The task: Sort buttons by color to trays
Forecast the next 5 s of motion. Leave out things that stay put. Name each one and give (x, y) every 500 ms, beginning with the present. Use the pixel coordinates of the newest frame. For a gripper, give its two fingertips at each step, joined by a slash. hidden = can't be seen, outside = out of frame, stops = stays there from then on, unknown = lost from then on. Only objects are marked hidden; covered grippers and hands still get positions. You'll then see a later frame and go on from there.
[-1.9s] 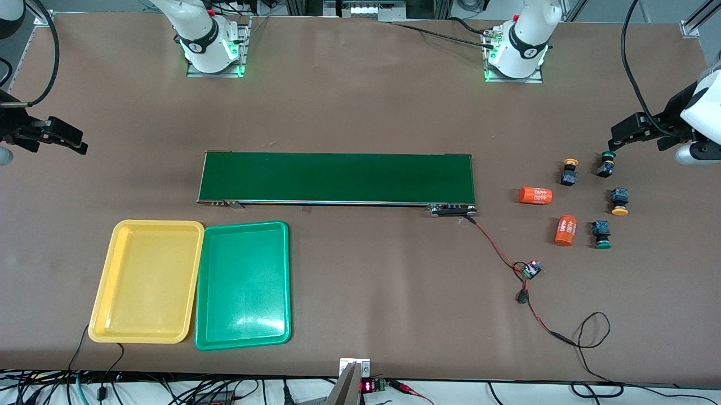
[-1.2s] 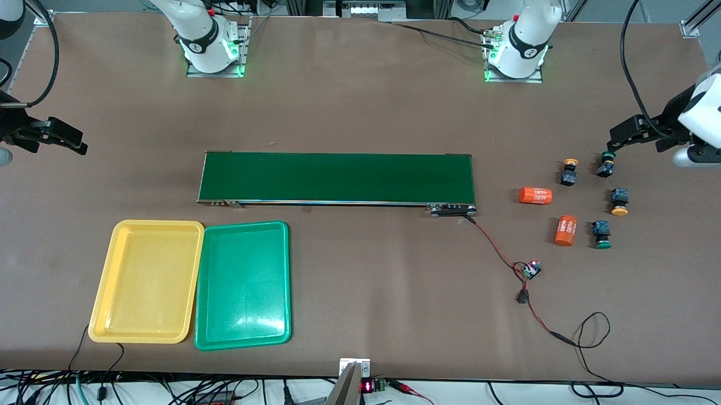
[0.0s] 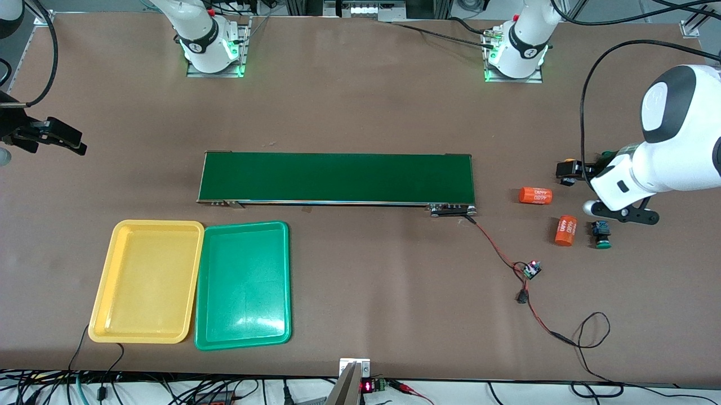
orange cylinder: (536, 196) (536, 196) (536, 196) (536, 196) (536, 196) (536, 196) (536, 196) (538, 197) (540, 190) (489, 175) (455, 167)
robot's left gripper: (559, 174)/(596, 180) (551, 168)/(577, 190) (546, 178)/(556, 207) (537, 187)/(541, 216) (540, 183)/(542, 211) (537, 179)/(539, 207) (536, 190)/(537, 206) (537, 192)/(537, 206) (544, 185)/(546, 200) (494, 171)/(491, 186) (451, 157)/(450, 172)
robot's right gripper: (39, 149)/(83, 151) (38, 151)/(82, 153) (39, 156)/(83, 158) (55, 165)/(96, 167) stops

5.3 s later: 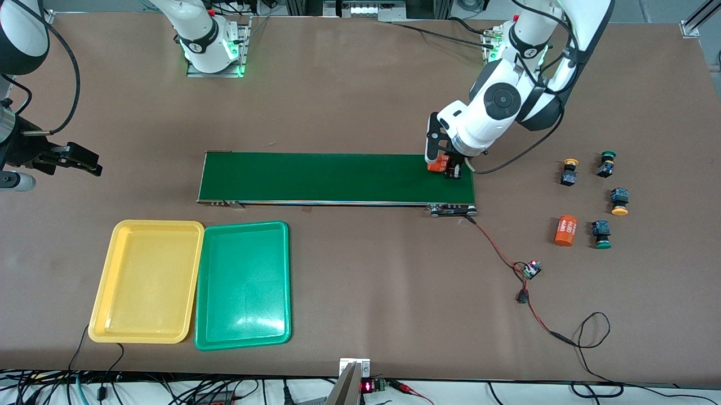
orange cylinder: (442, 164) (440, 169) (440, 173) (439, 174) (435, 174) (431, 174) (427, 174) (423, 174) (419, 174) (415, 174) (410, 174)
robot's left gripper: (446, 158)/(445, 174) (442, 164)/(441, 179) (444, 169)/(443, 184) (446, 164)/(445, 190) (483, 166)/(488, 196) (539, 182)/(555, 210) (561, 198)/(584, 218) (563, 197)/(585, 215) (568, 205)/(591, 222) (548, 214)/(570, 232) (553, 219)/(576, 236)
robot's right gripper: (56, 171)/(98, 172) (57, 173)/(99, 174) (59, 174)/(101, 175) (61, 175)/(103, 176) (63, 176)/(104, 177) (62, 177)/(104, 178) (62, 180)/(104, 181) (66, 183)/(107, 184) (66, 183)/(107, 184) (65, 182)/(106, 184) (57, 183)/(99, 185)

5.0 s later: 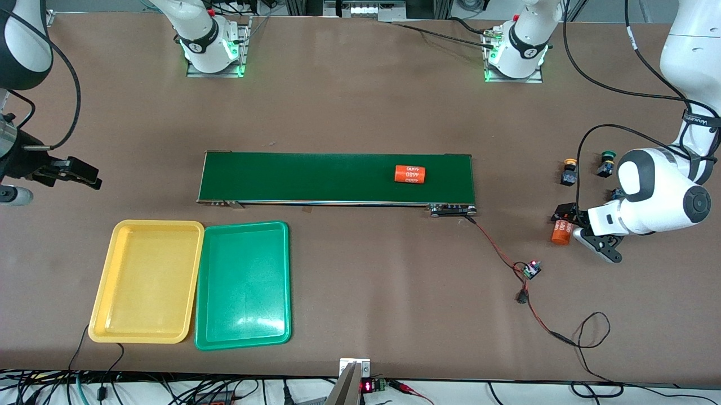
orange cylinder: (410, 174) (405, 174) (400, 174) (395, 174) (391, 174) (387, 174) (383, 174) (379, 174) (374, 173) (369, 173) (365, 173)
orange cylinder: (562, 231) (563, 232) (563, 234) (563, 233) (547, 219) (496, 199) (451, 183) (440, 179) (438, 179) (435, 179) (431, 179)
robot's left gripper: (553, 219)/(576, 236) (553, 221)/(576, 239) (556, 227)/(568, 237) (556, 225)/(567, 235) (545, 208)/(554, 222) (493, 189)/(497, 205) (449, 172)/(449, 188) (442, 173)/(442, 188) (461, 171)/(463, 198) (546, 176)/(560, 205) (566, 173)/(589, 189)

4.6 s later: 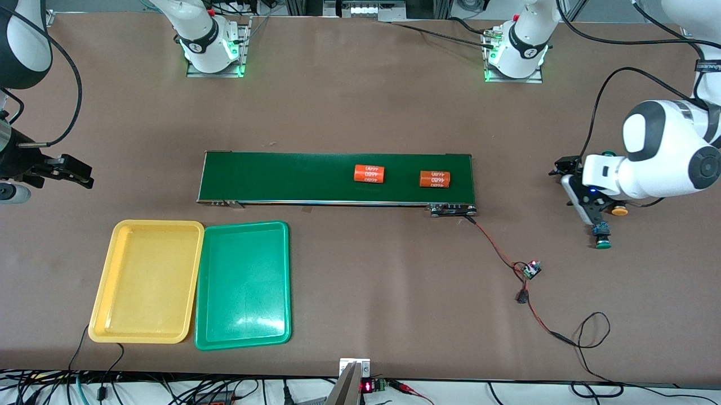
orange cylinder: (368, 173) (364, 173) (360, 173) (355, 173) (351, 173) (346, 173) (342, 173) (337, 173) (333, 173) (328, 173) (324, 173)
orange cylinder: (435, 179) (430, 179) (426, 179) (421, 179) (416, 179) (412, 179) (407, 178) (403, 178) (398, 178) (394, 178) (390, 178)
yellow-capped push button: (569, 172) (569, 172) (569, 172) (569, 172) (568, 172) (571, 175) (549, 173) (496, 162) (477, 159) (475, 161) (472, 164)
robot's left gripper: (551, 174)/(567, 202) (565, 173)/(589, 187) (561, 165)/(585, 176) (557, 166)/(576, 174) (560, 169)/(571, 174) (564, 171)/(576, 176) (543, 170)/(556, 174) (486, 160)/(499, 164) (475, 159)/(488, 163) (472, 160)/(485, 164) (470, 163)/(483, 166)

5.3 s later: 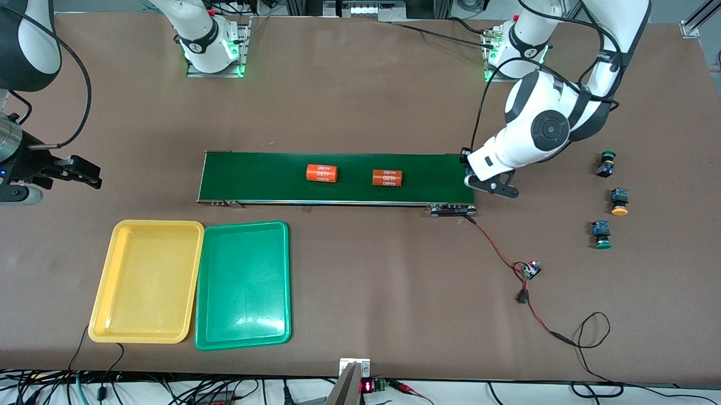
orange cylinder: (321, 173) (318, 173) (313, 173) (310, 173) (306, 173) (302, 173) (298, 173) (293, 173) (289, 173) (284, 172) (280, 172)
orange cylinder: (388, 178) (383, 178) (378, 178) (375, 178) (370, 178) (367, 177) (362, 177) (358, 177) (354, 177) (350, 177) (345, 177)
yellow-capped push button: (469, 164) (464, 169) (462, 174) (459, 178) (457, 180) (454, 181) (449, 181) (444, 181) (441, 181) (436, 181) (432, 181)
robot's left gripper: (466, 165)/(479, 169) (462, 167)/(474, 171) (457, 174)/(470, 178) (455, 177)/(467, 181) (450, 177)/(471, 184) (478, 173)/(507, 179) (530, 182)/(560, 183) (549, 186)/(579, 186) (578, 210)/(608, 209) (587, 217)/(617, 218) (587, 223)/(616, 226)

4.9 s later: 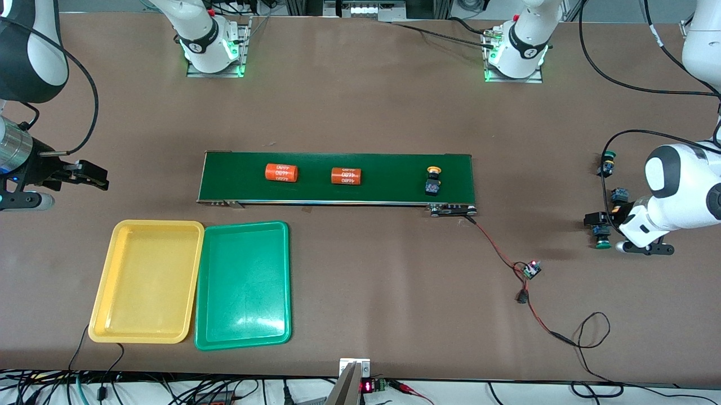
orange cylinder: (281, 172) (277, 172) (272, 172) (267, 172) (263, 172) (259, 172) (254, 172) (250, 172) (244, 172) (239, 172) (235, 172)
orange cylinder: (346, 177) (341, 177) (337, 177) (333, 175) (328, 175) (323, 175) (319, 175) (314, 175) (308, 175) (304, 175) (299, 175)
yellow-capped push button: (433, 181) (428, 181) (423, 181) (419, 181) (415, 180) (410, 180) (405, 180) (401, 180) (396, 180) (391, 180) (386, 180)
green-capped push button: (602, 234) (602, 234) (602, 234) (601, 234) (600, 235) (604, 226) (593, 214) (571, 206) (534, 195) (490, 182) (461, 174)
robot's left gripper: (586, 222)/(615, 224) (587, 226)/(616, 230) (588, 229)/(616, 234) (586, 228)/(612, 233) (591, 231)/(604, 233) (595, 221)/(607, 225) (587, 206)/(601, 210) (564, 199)/(577, 203) (532, 193)/(544, 198) (489, 181)/(501, 186) (454, 167)/(466, 171)
robot's right gripper: (62, 187)/(105, 186) (62, 187)/(105, 186) (62, 187)/(105, 186) (63, 187)/(106, 186) (66, 188)/(108, 187) (66, 188)/(109, 187) (66, 188)/(109, 187) (64, 188)/(107, 187) (48, 176)/(94, 176) (48, 170)/(93, 170) (65, 157)/(107, 156)

